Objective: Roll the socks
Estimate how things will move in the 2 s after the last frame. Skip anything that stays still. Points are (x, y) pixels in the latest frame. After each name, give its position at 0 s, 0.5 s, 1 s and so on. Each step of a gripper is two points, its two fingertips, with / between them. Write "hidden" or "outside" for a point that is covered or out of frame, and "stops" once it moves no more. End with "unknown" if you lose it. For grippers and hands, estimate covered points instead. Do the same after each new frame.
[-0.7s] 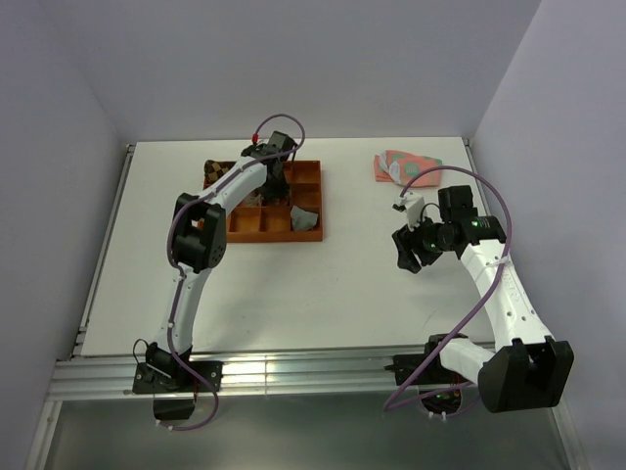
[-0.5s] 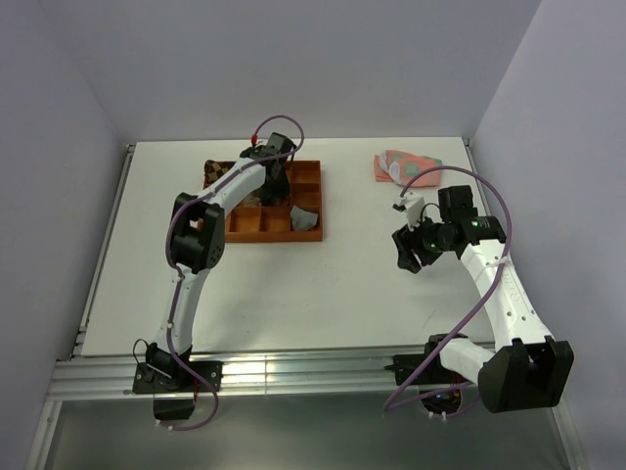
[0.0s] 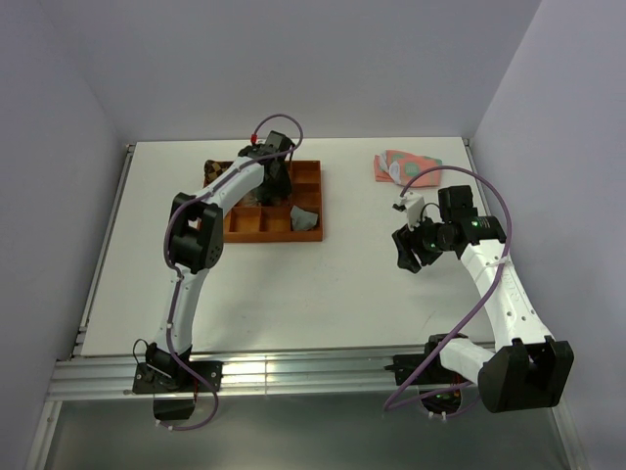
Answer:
robot's left gripper: (265, 202)/(282, 197) (264, 202)/(283, 197) (259, 197)/(279, 191) (262, 190)/(283, 183) (268, 212)/(290, 215)
robot's right gripper: (399, 264)/(413, 252) (399, 264)/(413, 252) (398, 265)/(412, 252) (397, 258)/(412, 246) (388, 239)/(413, 223)

